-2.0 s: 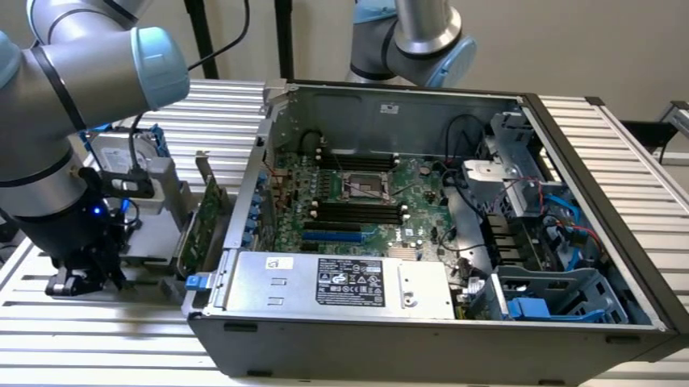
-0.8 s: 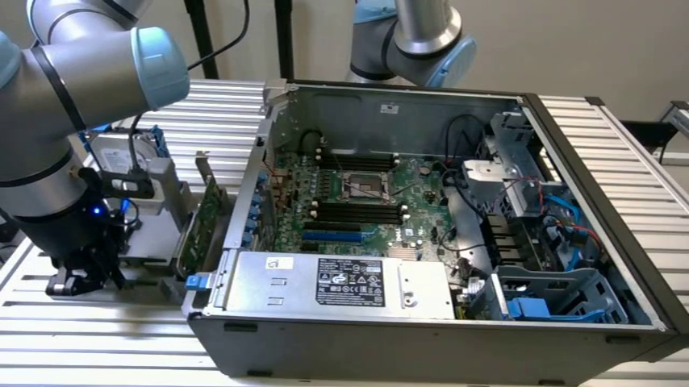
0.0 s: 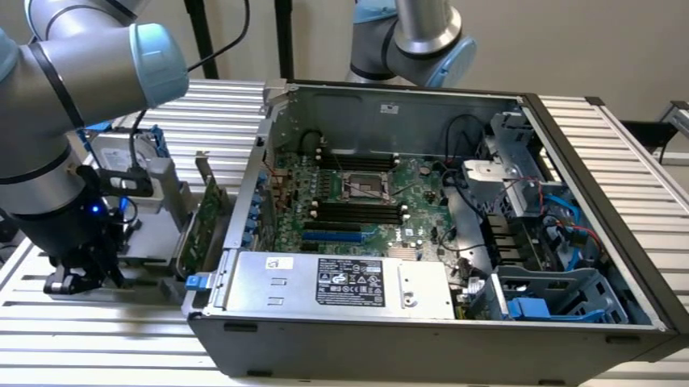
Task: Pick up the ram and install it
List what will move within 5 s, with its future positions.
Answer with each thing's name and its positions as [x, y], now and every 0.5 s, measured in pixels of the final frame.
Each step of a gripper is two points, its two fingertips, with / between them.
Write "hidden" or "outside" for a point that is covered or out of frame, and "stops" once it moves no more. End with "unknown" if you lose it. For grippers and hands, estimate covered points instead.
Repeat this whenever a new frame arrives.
green RAM stick: [110, 284] [104, 276] [99, 268] [93, 261] [87, 253] [86, 241] [85, 228] [85, 216] [85, 203] [92, 188] [103, 173]
gripper: [113, 283]/[112, 285] [110, 278]/[109, 281] [104, 270]/[103, 273] [99, 261]/[97, 263] [96, 250]/[94, 253] [94, 239]/[93, 242] [94, 227]/[92, 230] [94, 214]/[92, 217] [97, 200]/[95, 203] [103, 184]/[102, 187] [115, 168]/[114, 171]

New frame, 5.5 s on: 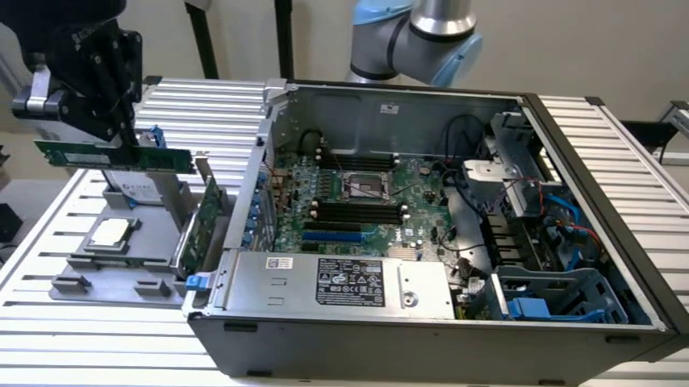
green RAM stick: [114, 157] [138, 154] [162, 151] [188, 150] [215, 149] [242, 148] [269, 147] [291, 144] [307, 136] [320, 129] [331, 122]
gripper: [133, 155]/[132, 157] [157, 150]/[155, 153] [181, 149]/[180, 151] [207, 148]/[206, 151] [232, 148]/[232, 151] [258, 149]/[257, 151] [283, 147]/[283, 149] [304, 142]/[304, 144] [318, 135]/[318, 137] [330, 128]/[330, 130] [340, 121]/[340, 123]

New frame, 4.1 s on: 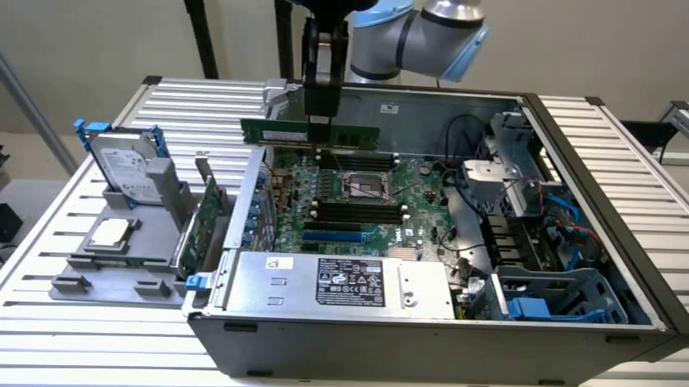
green RAM stick: [310, 134] [322, 128] [333, 121] [342, 115] [348, 112] [354, 112] [358, 116] [364, 121] [369, 126] [374, 129] [376, 132]
gripper: [321, 133]/[321, 136] [332, 126]/[332, 128] [341, 120]/[342, 122] [350, 114]/[350, 116] [356, 110]/[356, 112] [361, 111]/[361, 112] [365, 116]/[365, 118] [370, 121]/[370, 123] [375, 125]/[375, 126] [380, 127]/[380, 129] [382, 130]/[382, 132]

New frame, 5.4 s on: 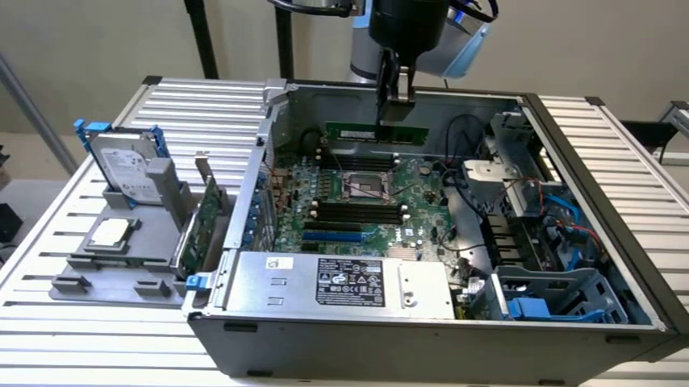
green RAM stick: [377, 134] [377, 134] [377, 134] [377, 135] [376, 140] [375, 144] [373, 150] [372, 156] [371, 162] [370, 168] [369, 173]
gripper: [382, 133]/[382, 135] [382, 133]/[382, 135] [382, 133]/[382, 135] [382, 133]/[382, 135] [381, 138]/[381, 140] [380, 144]/[380, 146] [379, 150]/[380, 152] [378, 156]/[378, 158] [377, 162]/[377, 164] [376, 168]/[376, 169] [375, 173]/[375, 175]

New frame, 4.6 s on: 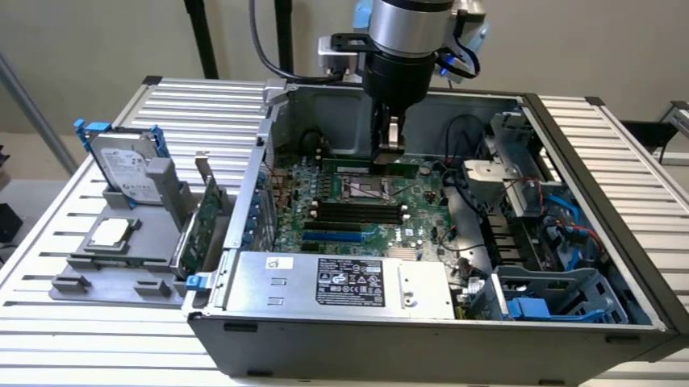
green RAM stick: [369, 169] [368, 174] [368, 179] [367, 184] [365, 189] [364, 194] [362, 198] [361, 202] [360, 205] stops
gripper: [376, 169]/[376, 171] [375, 174]/[375, 176] [374, 180]/[374, 181] [373, 184]/[373, 186] [372, 189]/[372, 191] [371, 193]/[371, 195] [369, 197]/[369, 199] [367, 201]/[367, 203] [366, 205]/[366, 207] stops

